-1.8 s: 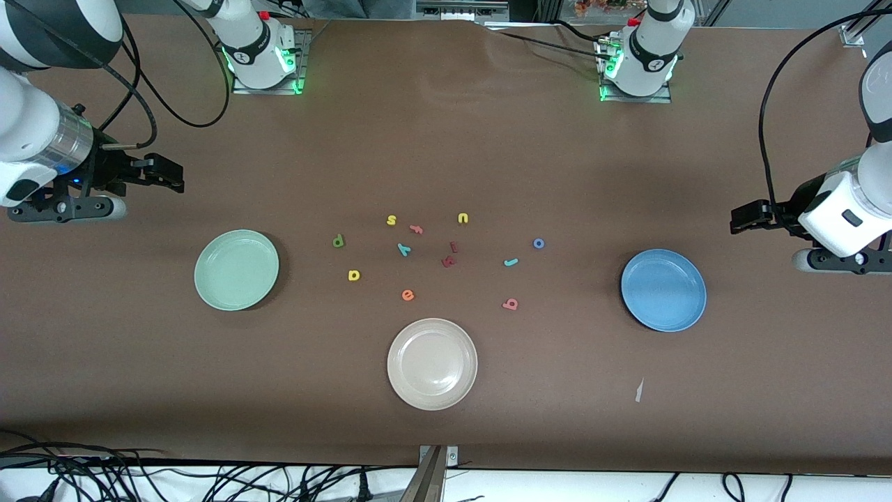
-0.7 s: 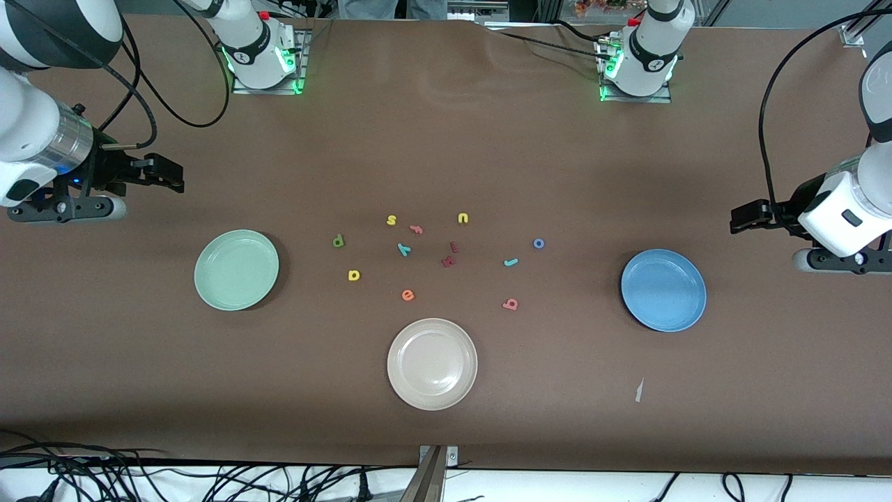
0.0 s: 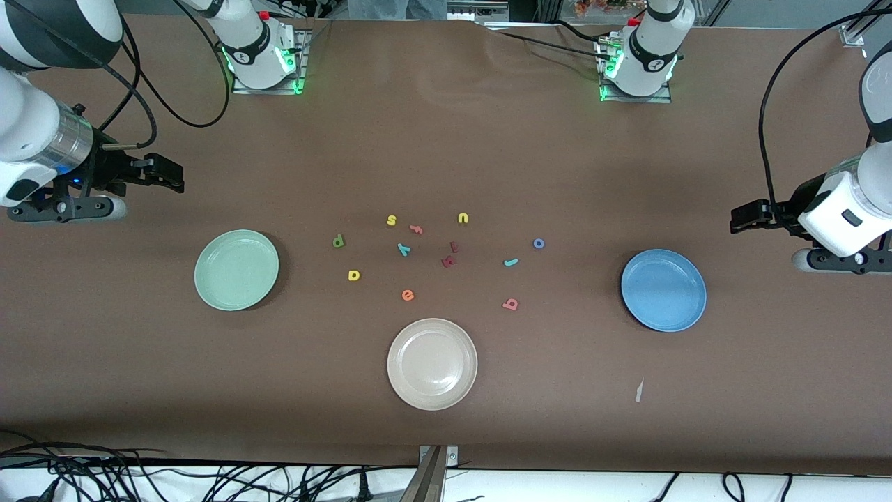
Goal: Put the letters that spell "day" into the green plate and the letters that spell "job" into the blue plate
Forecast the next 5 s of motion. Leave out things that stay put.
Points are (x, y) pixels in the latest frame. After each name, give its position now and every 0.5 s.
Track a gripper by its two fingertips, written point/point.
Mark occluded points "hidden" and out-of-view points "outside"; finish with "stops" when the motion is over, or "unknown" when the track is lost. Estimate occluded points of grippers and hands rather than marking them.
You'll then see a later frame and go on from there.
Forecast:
robot's left gripper: (733, 227)/(787, 229) (733, 227)/(787, 229) (733, 227)/(787, 229) (727, 227)/(781, 230) (653, 229)/(700, 235) (572, 243)/(614, 250) (552, 251)/(591, 255) (532, 245)/(568, 244) (523, 239)/(557, 236) (525, 241)/(555, 238) (528, 239)/(541, 238)
robot's right gripper: (127, 191)/(180, 188) (127, 191)/(180, 188) (127, 191)/(180, 188) (127, 192)/(180, 189) (129, 196)/(181, 193) (130, 203)/(183, 199) (152, 207)/(204, 202) (181, 219)/(231, 213) (231, 230)/(277, 226) (285, 231)/(325, 228) (305, 237)/(341, 233)

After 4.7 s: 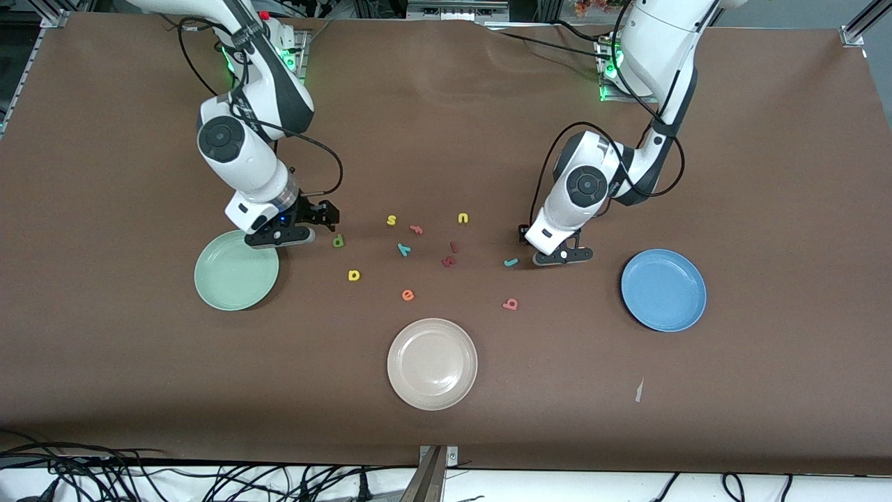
green letter d: (339, 241) hidden hidden hidden hidden hidden hidden (229, 259) stops
robot's left gripper: (526, 241)/(552, 239) (527, 240)/(537, 239) (541, 246)/(551, 245) (591, 263)/(601, 264) (644, 286)/(654, 288) (624, 283)/(657, 292) (568, 268)/(589, 298) (514, 255)/(526, 290) (505, 248)/(517, 282) (502, 240)/(514, 272) (504, 242)/(516, 274)
robot's right gripper: (293, 233)/(331, 228) (316, 241)/(350, 235) (318, 243)/(350, 235) (320, 244)/(348, 236) (327, 245)/(352, 237) (333, 246)/(344, 242) (296, 254)/(306, 251) (212, 258)/(226, 254) (232, 257)/(257, 250) (296, 269)/(323, 265) (331, 276)/(357, 274)

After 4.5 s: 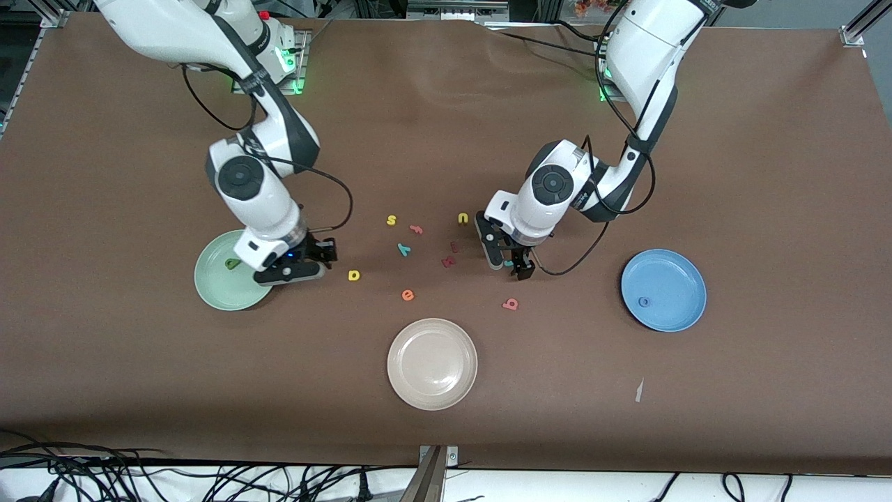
yellow letter a: (354, 276) (354, 276) (354, 276) (354, 276) hidden hidden hidden hidden (244, 262) stops
teal letter j: (510, 262) hidden hidden hidden hidden hidden (659, 294) stops
robot's left gripper: (502, 240)/(514, 272) (505, 243)/(516, 274) (506, 249)/(514, 272) (511, 261)/(512, 266) (580, 276)/(583, 281) (661, 285)/(665, 289) (652, 286)/(670, 298) (572, 281)/(608, 285) (530, 291)/(560, 275) (520, 301)/(549, 280) (534, 285)/(562, 259)
robot's right gripper: (299, 270)/(326, 266) (332, 276)/(358, 275) (338, 277)/(361, 276) (345, 275)/(366, 274) (348, 278)/(358, 277) (314, 284)/(325, 282) (234, 264)/(247, 261) (244, 258)/(269, 255) (323, 255)/(347, 255) (369, 259)/(392, 263) (383, 251)/(405, 258)

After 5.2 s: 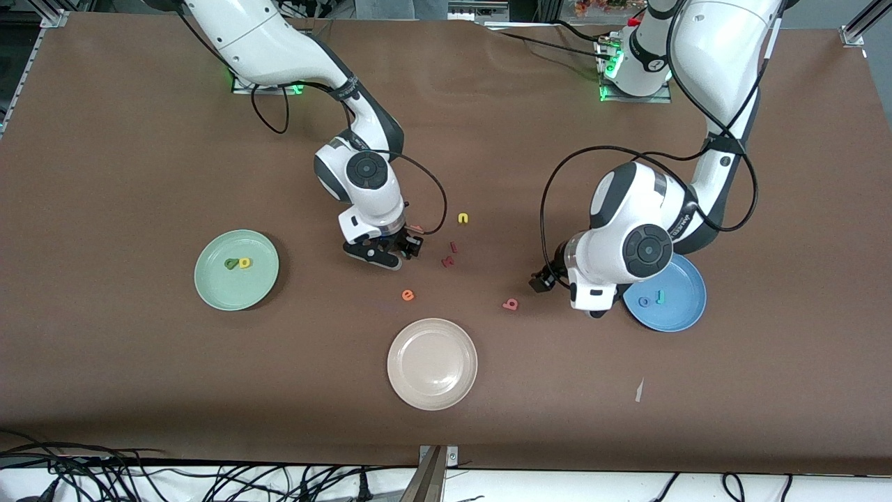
robot's left gripper: (534, 276)/(562, 249) (527, 260)/(558, 233) (527, 312)/(551, 283) (516, 319)/(535, 289) (505, 321)/(523, 291) (501, 319)/(518, 289) (502, 318)/(517, 291) (503, 314)/(511, 299) (503, 312)/(508, 302) (510, 304)/(517, 295) (570, 290)/(581, 284)
robot's right gripper: (387, 249)/(409, 256) (392, 248)/(412, 255) (397, 251)/(409, 255) (398, 252)/(408, 255) (398, 246)/(419, 253) (401, 242)/(421, 249) (406, 243)/(417, 246) (402, 243)/(413, 246) (353, 253)/(362, 256) (282, 252)/(292, 252) (227, 246)/(248, 246)

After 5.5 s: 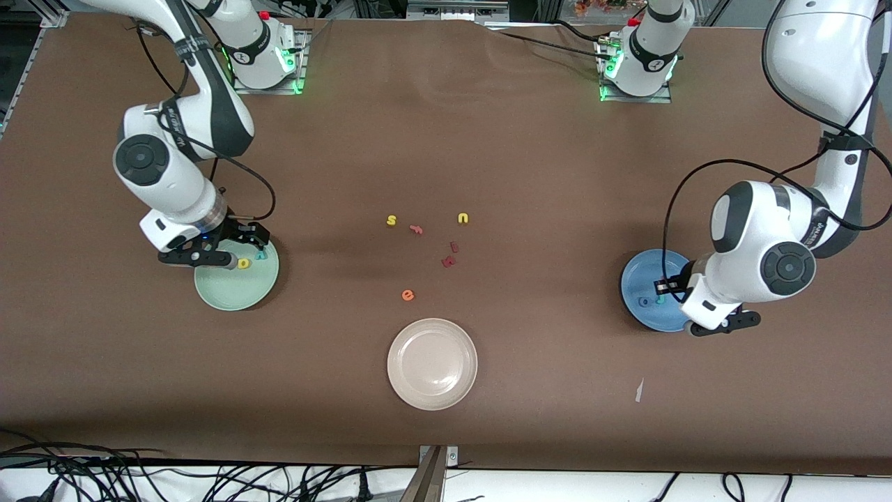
robot's left gripper: (662, 286)/(674, 284) (660, 289)/(683, 285) (657, 290)/(696, 284) (658, 295)/(697, 288) (663, 303)/(703, 297) (644, 305)/(685, 301) (632, 308)/(675, 306) (663, 287)/(711, 287) (706, 276)/(754, 278) (727, 269)/(777, 270) (738, 256)/(791, 254)
robot's right gripper: (218, 244)/(259, 246) (165, 204)/(214, 210) (96, 173)/(148, 178) (106, 175)/(159, 178) (104, 176)/(157, 179) (101, 179)/(155, 181) (102, 181)/(155, 184) (103, 186)/(157, 188) stops

